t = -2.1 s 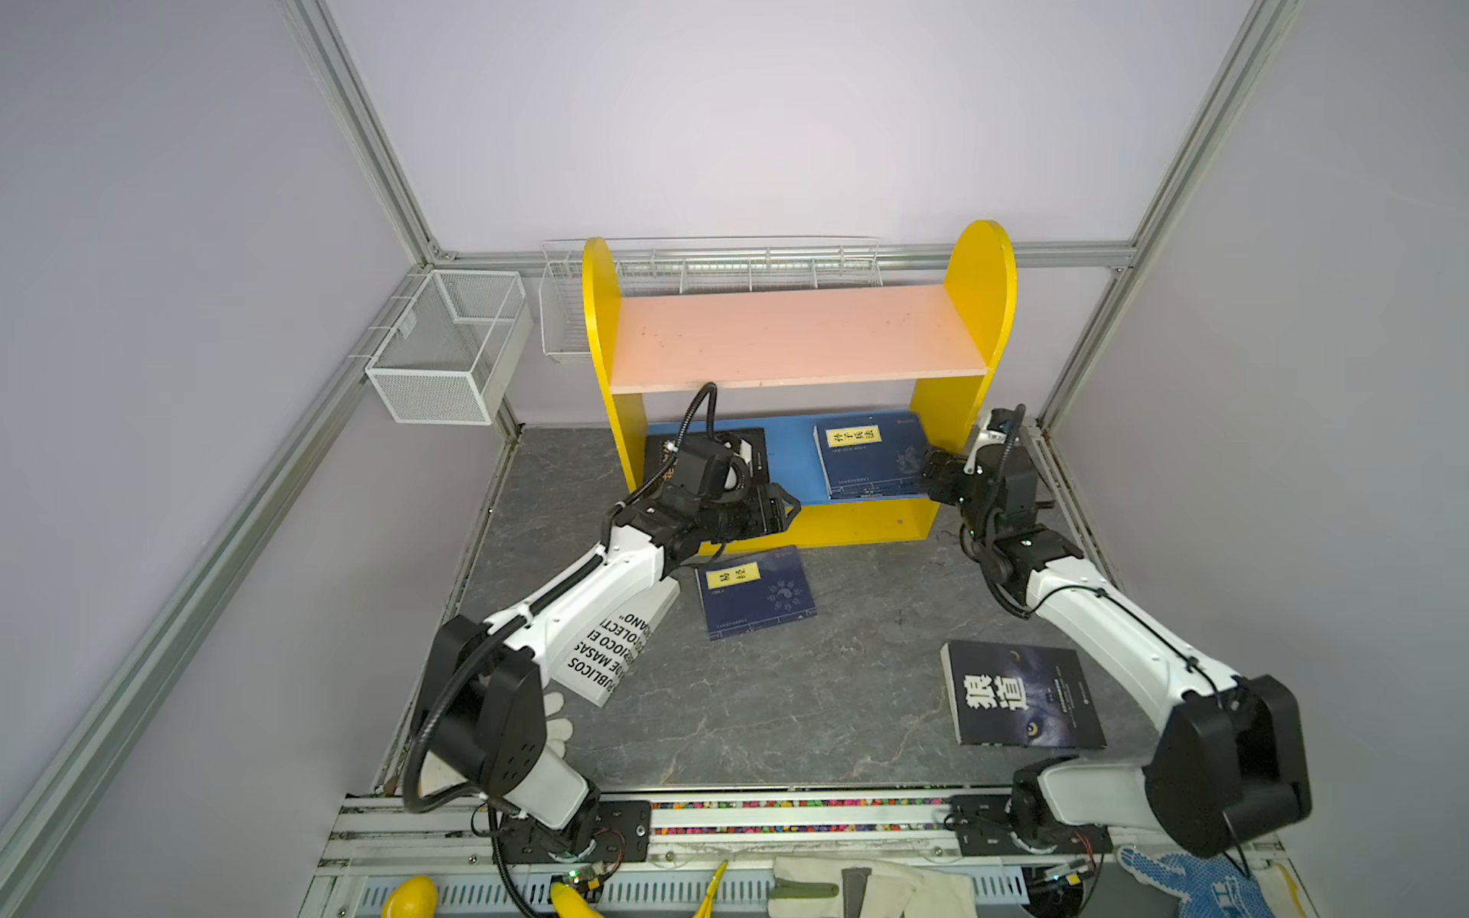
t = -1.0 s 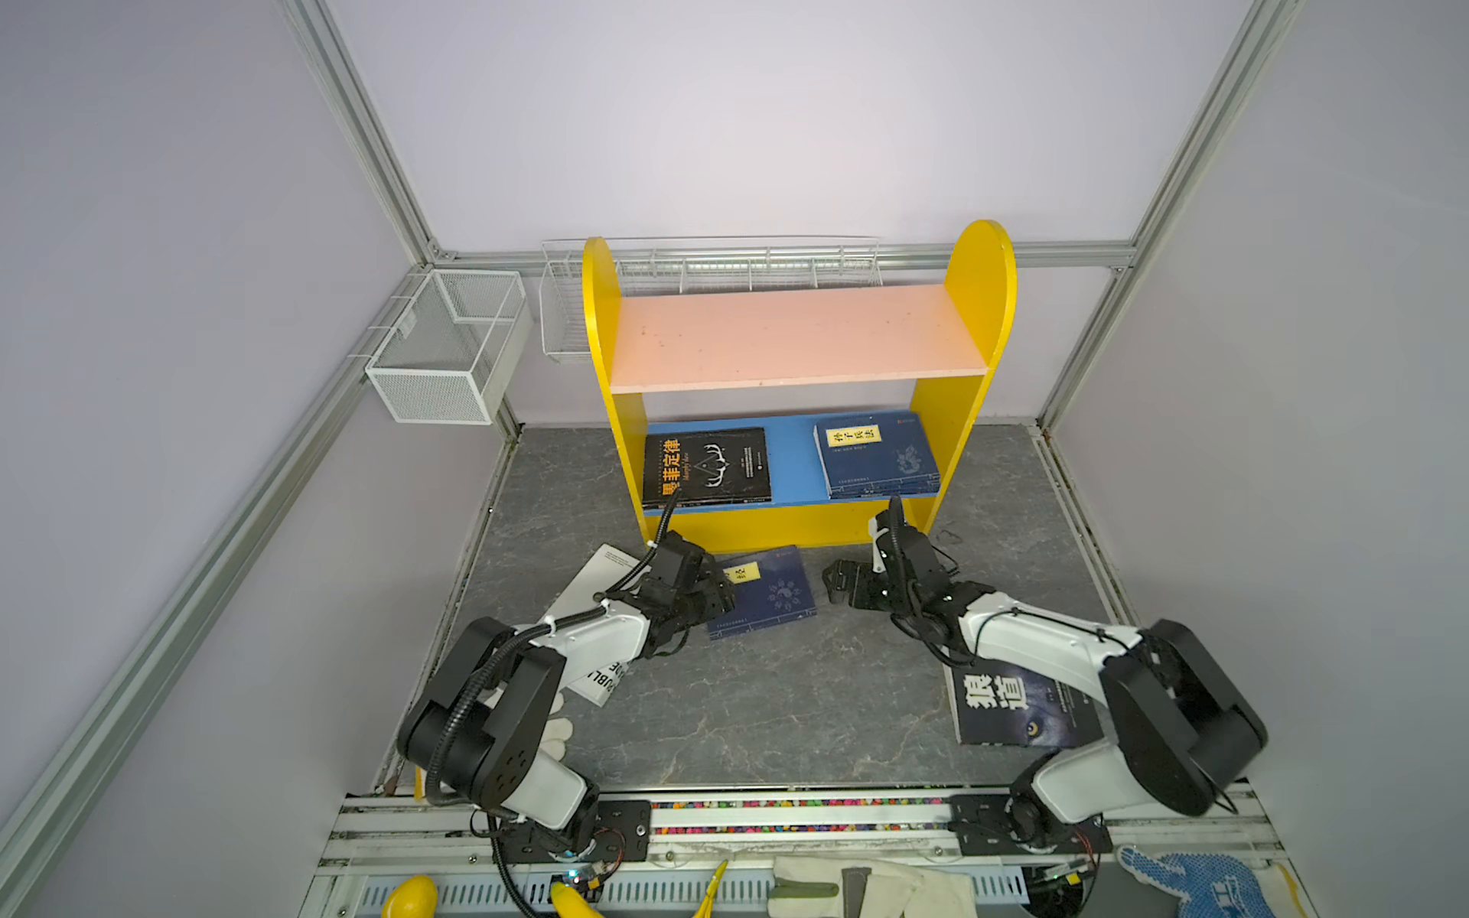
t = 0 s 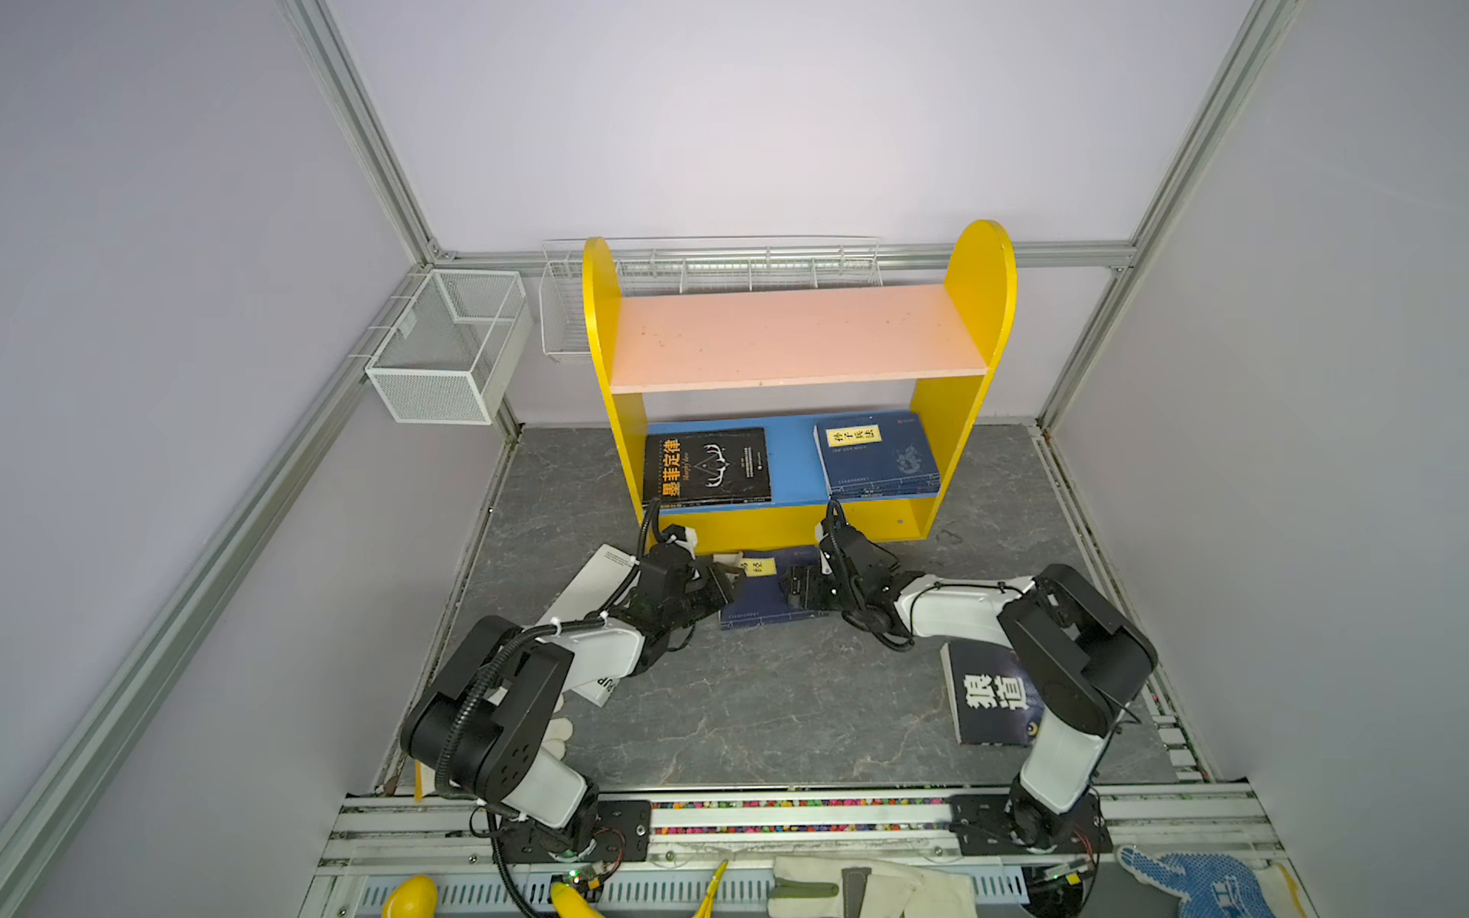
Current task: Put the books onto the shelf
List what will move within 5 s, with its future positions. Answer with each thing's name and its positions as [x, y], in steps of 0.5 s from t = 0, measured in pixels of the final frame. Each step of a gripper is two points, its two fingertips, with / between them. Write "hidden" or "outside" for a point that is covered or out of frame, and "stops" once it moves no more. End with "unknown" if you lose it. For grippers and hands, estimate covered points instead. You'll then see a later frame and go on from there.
robot's left gripper: [729, 583]/[744, 574] [718, 582]/[742, 574] [729, 581]/[748, 577] [745, 579]/[749, 578] [742, 572]/[744, 571] [736, 558]/[738, 557] [752, 556]/[754, 555] [745, 583]/[747, 581] [749, 610]/[751, 608] [751, 616]/[755, 611] [725, 596]/[755, 574]
robot's right gripper: [780, 583]/[822, 585] [780, 585]/[821, 585] [779, 585]/[820, 585] [778, 585]/[820, 585] [787, 563]/[834, 564] [808, 584]/[841, 609] [781, 577]/[805, 611] [784, 593]/[791, 611] [783, 594]/[790, 610] [790, 601]/[796, 610] [801, 568]/[808, 573]

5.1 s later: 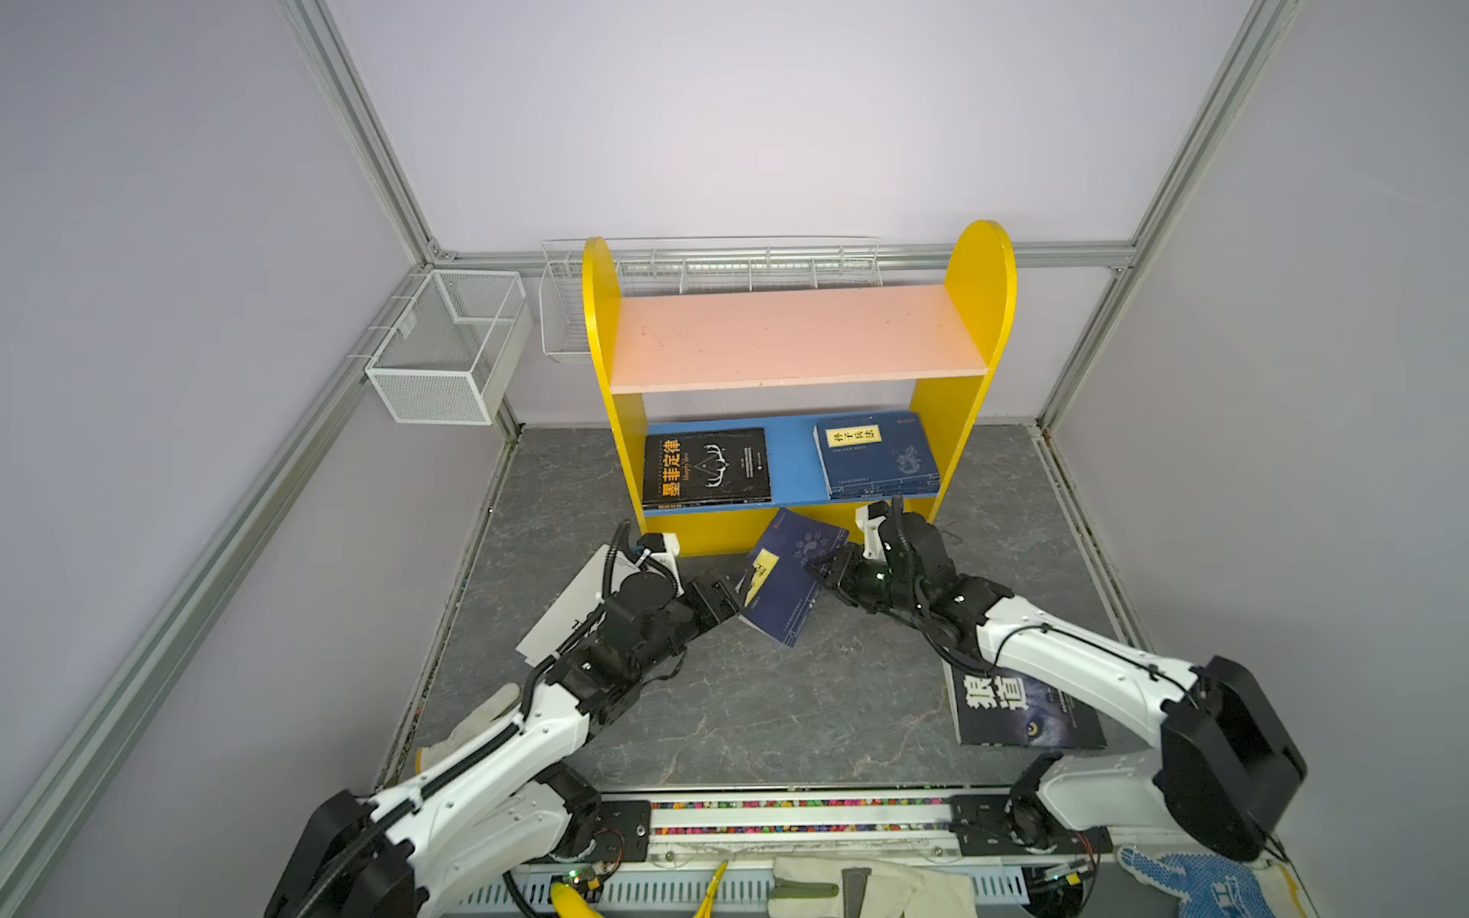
blue book with yellow label: [790, 576] [827, 533] [852, 509] [866, 485] [870, 478] [872, 472] [871, 457] [867, 453] [873, 465] [878, 466] [886, 466]
robot's left gripper: [718, 589]/[750, 567] [742, 568]/[778, 555] [782, 554]/[808, 540] [803, 548]/[826, 529] [821, 526]/[834, 506] [819, 523]/[831, 502] [829, 507]/[840, 485] [845, 480]/[848, 472] [848, 481]/[850, 479] [852, 480]/[854, 478] [850, 477]/[865, 462]
robot's right gripper: [806, 565]/[812, 570] [846, 512]/[852, 515] [874, 491]/[878, 495] [895, 468]/[898, 472] [897, 462]/[900, 466] [896, 466]/[898, 470] [903, 445]/[905, 449] [891, 456]/[893, 462] [888, 473]/[897, 492] [888, 483]/[894, 496] [892, 477]/[892, 480]

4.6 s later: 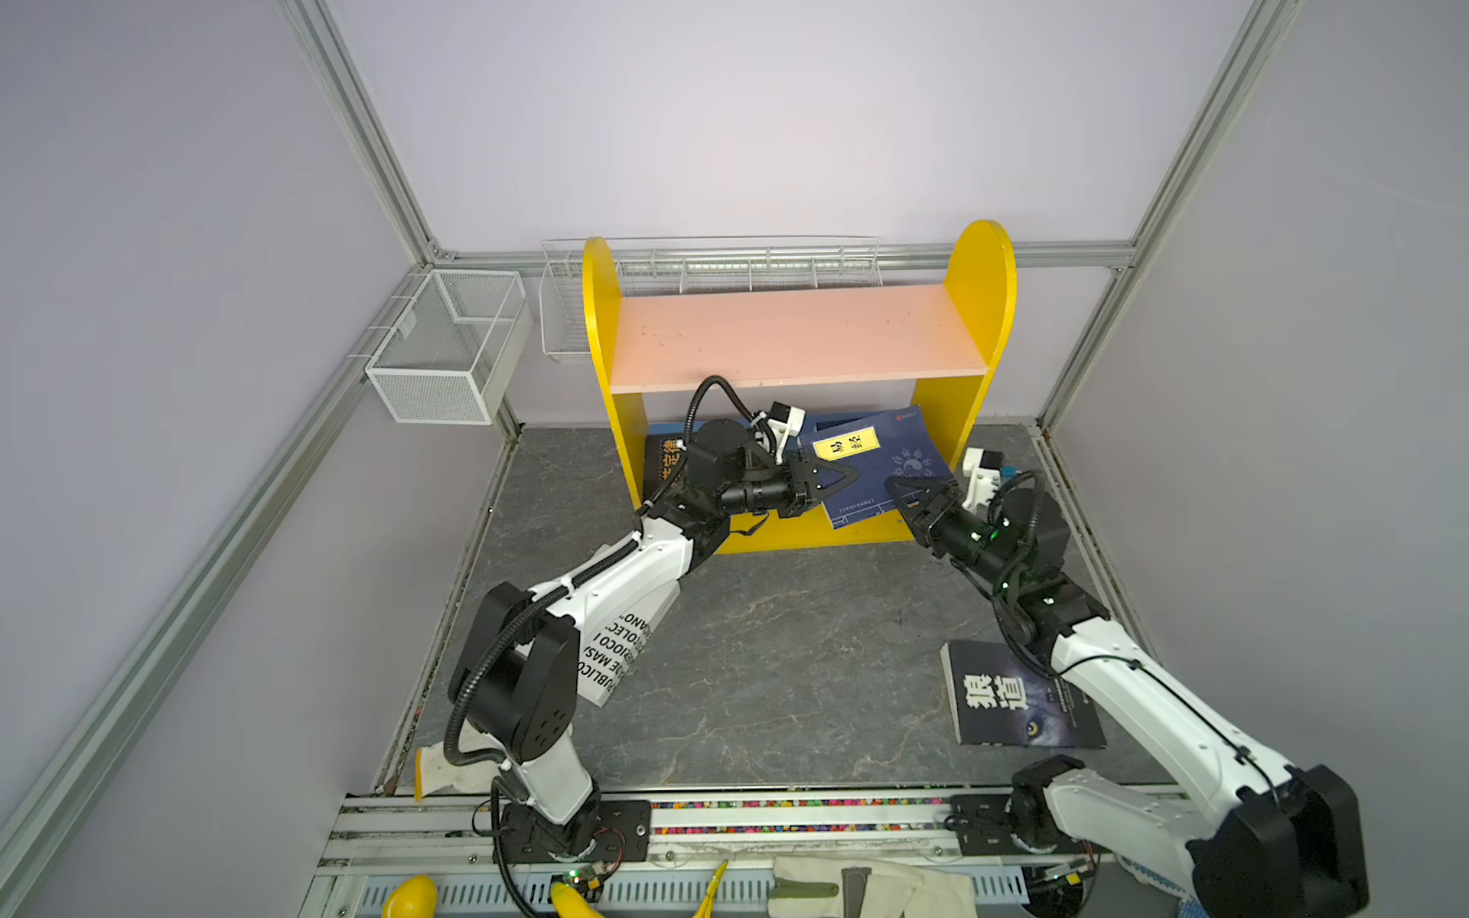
blue book with yellow label: [879, 466] [887, 464] [893, 455] [891, 449] [891, 443] [893, 436] [888, 434] stops
robot's left gripper: [854, 479]/[856, 477] [840, 482]/[857, 463] [828, 498]/[843, 474] [843, 476]/[844, 472] [852, 441]/[854, 439] [854, 442]/[856, 440] [849, 441]/[851, 439] [833, 456]/[835, 454] [835, 449]/[837, 447] stops
robot's right gripper: [887, 480]/[892, 491] [894, 481]/[894, 484] [895, 470]/[896, 473] [900, 464]/[900, 468] [895, 446]/[911, 472] [944, 465]/[981, 495] [949, 449]/[991, 472] [943, 432]/[983, 453] [933, 432]/[973, 449] [929, 430]/[965, 445] [922, 439]/[953, 452]

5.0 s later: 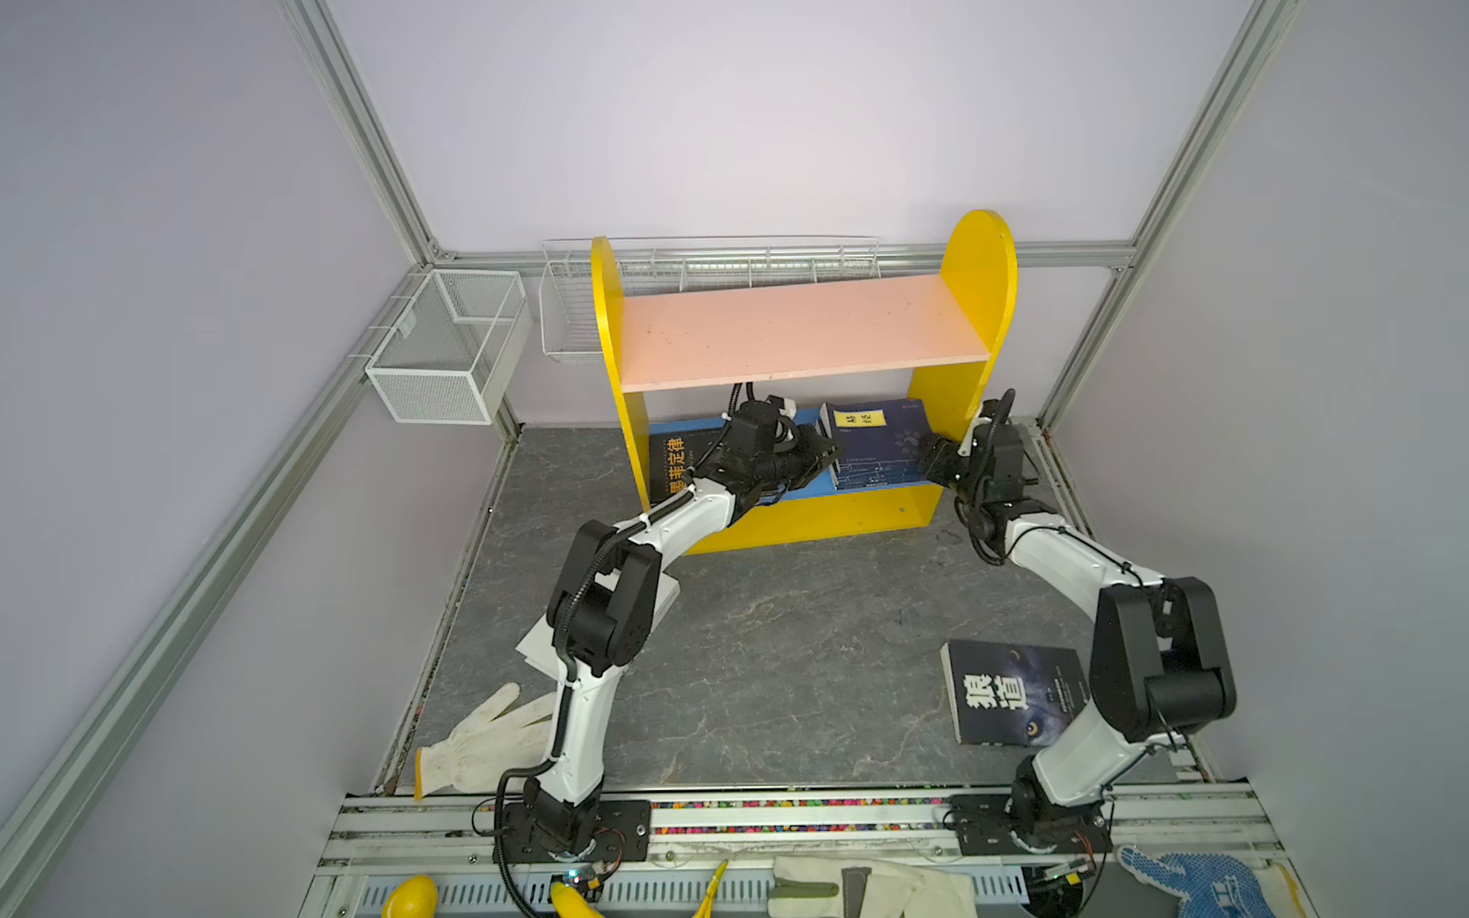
robot's left gripper: [844, 451]/[846, 449] [838, 458]/[857, 440] [792, 462]/[821, 442] [783, 481]/[814, 469] [871, 596]/[907, 600] [919, 638]/[957, 641] [943, 658]/[981, 659] [949, 659]/[984, 659] [954, 656]/[990, 659] [972, 650]/[1008, 654] [967, 652]/[997, 651]
robot's right gripper: [922, 439]/[953, 452] [927, 443]/[954, 454] [925, 442]/[957, 455] [937, 412]/[990, 429] [1004, 534]/[1057, 565] [1034, 616]/[1078, 661] [1017, 635]/[1055, 683] [1017, 621]/[1054, 669] stops

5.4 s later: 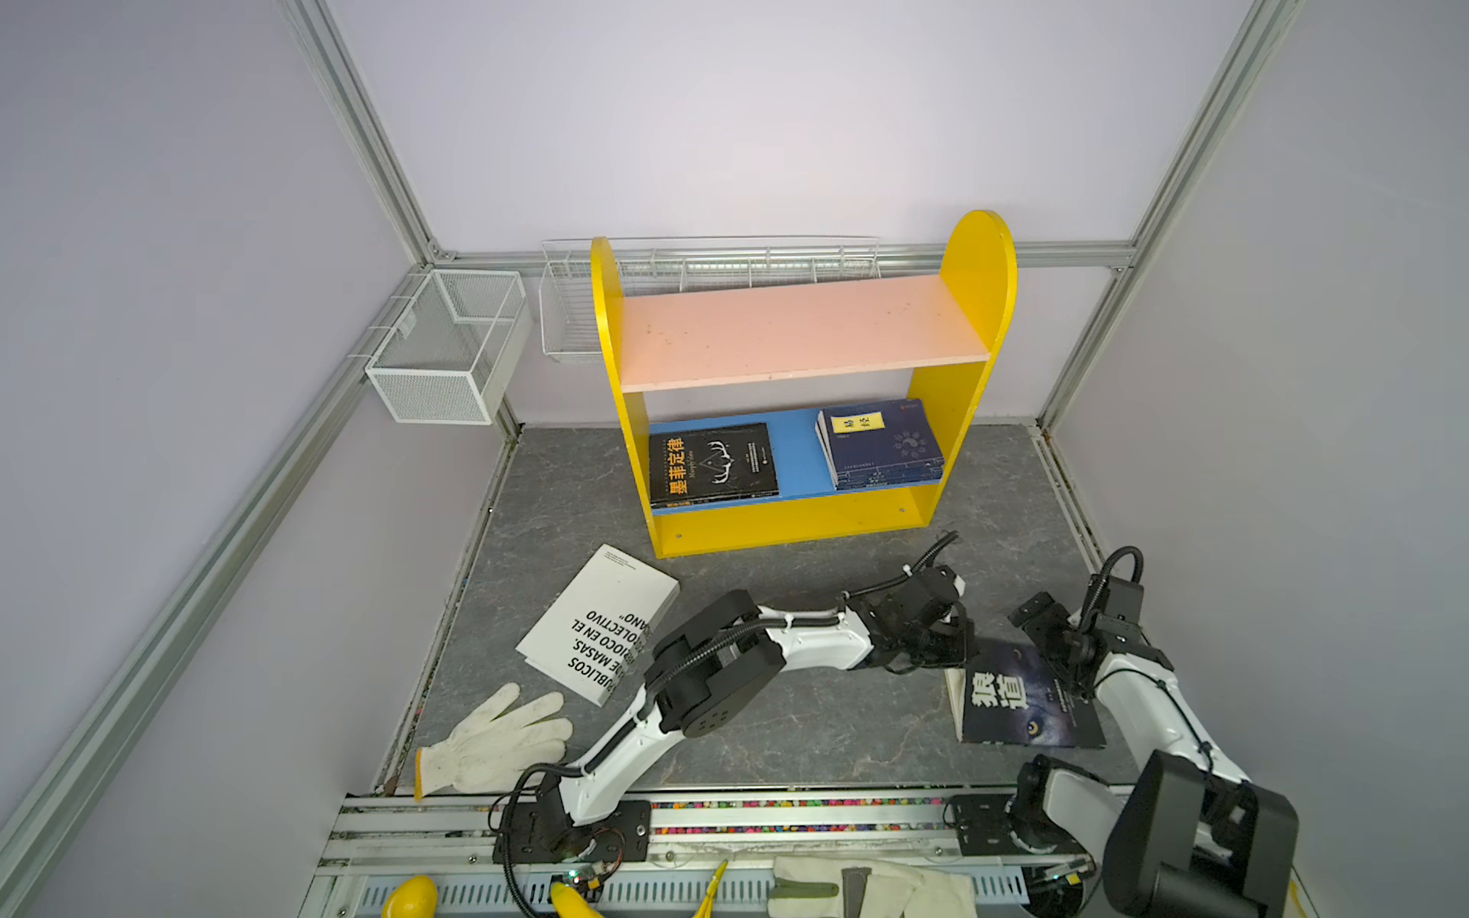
dark book with wolf eye cover: [1026, 691] [947, 622] [901, 582] [904, 579] [904, 575] [904, 588] [907, 593] [936, 543] [943, 515] [918, 512] [908, 504]
robot's left gripper: [984, 658]/[989, 658] [916, 605]/[919, 605] [889, 557]/[892, 556] [892, 552]/[895, 551] [898, 546]/[900, 544] [877, 565]/[879, 562] [840, 588]/[868, 573] [788, 562]/[833, 550] [790, 549]/[822, 549] [835, 566]/[864, 549] [849, 576]/[875, 552]
robot's right gripper: [1016, 613]/[1053, 659] [991, 593]/[1020, 631] [944, 596]/[960, 632] [926, 605]/[939, 645] [921, 584]/[928, 623] [911, 584]/[912, 607] [909, 588]/[910, 593] [929, 548]/[929, 554] [961, 501]/[964, 507] [914, 501]/[917, 506] [912, 490]/[916, 494]

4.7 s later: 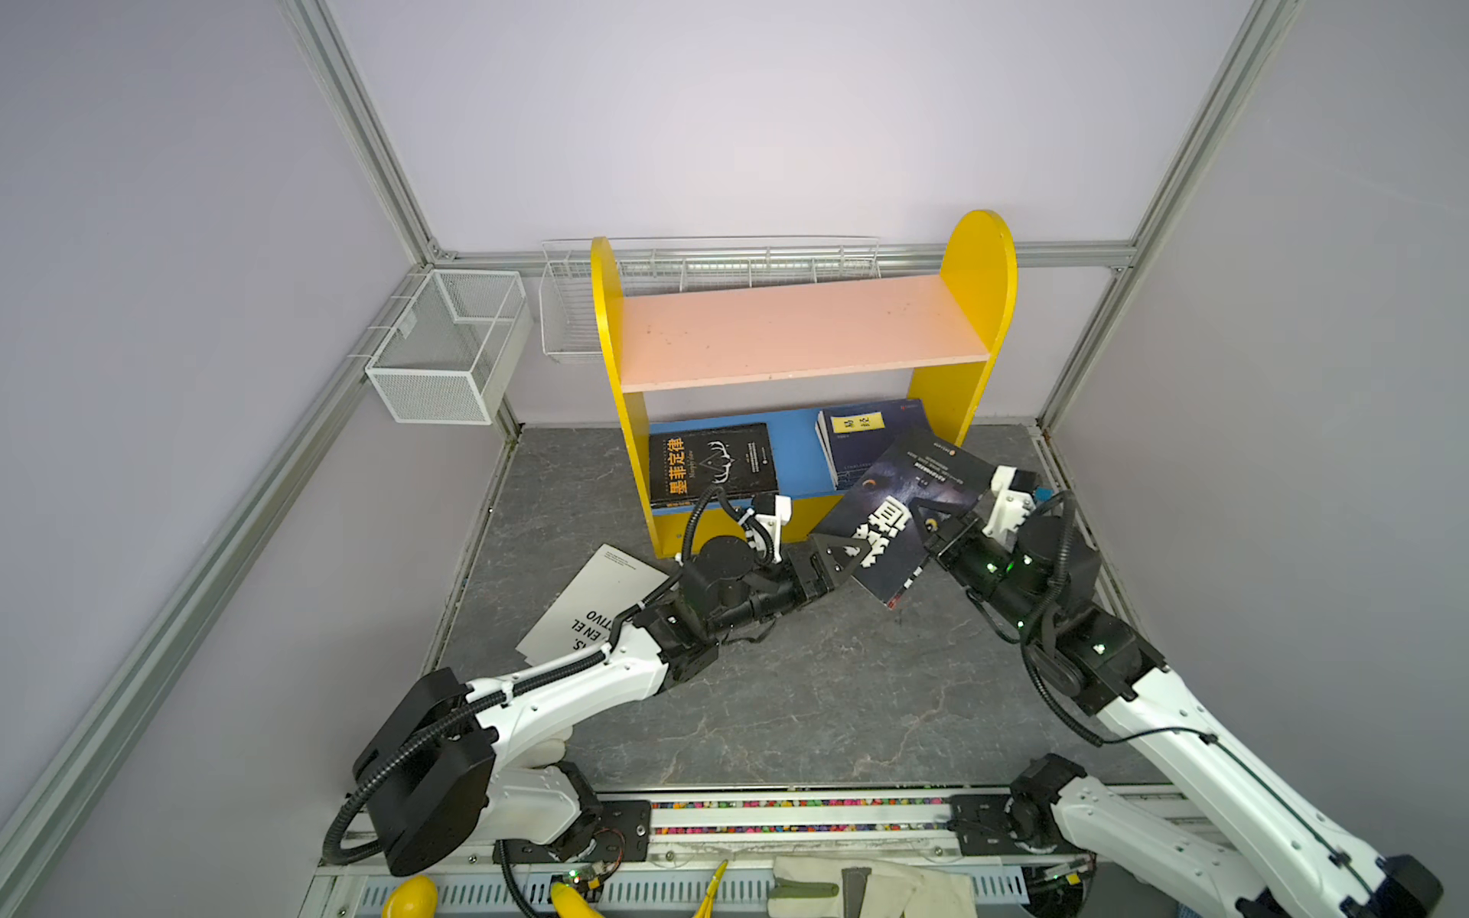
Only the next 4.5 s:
dark book with wolf eye cover: [907, 512] [909, 498] [909, 505] [850, 497] [804, 507] [787, 537] [792, 544] [794, 542] [801, 535] [776, 507]
robot's left gripper: [838, 567]/[867, 547] [860, 568]/[882, 543] [869, 540]/[872, 527] [818, 513]/[819, 509] [746, 513]/[747, 511] [746, 536]/[747, 535] [746, 543]/[747, 542] [748, 541]/[749, 540] [751, 531]/[752, 531] [679, 492]/[707, 488]
robot's right gripper: [912, 501]/[916, 505] [914, 488]/[918, 493] [919, 496]/[922, 500] [902, 491]/[918, 513] [864, 505]/[885, 508] [852, 542]/[867, 546] [849, 558]/[871, 561] [845, 563]/[849, 564] [849, 560]/[849, 560] [813, 534]/[815, 536]

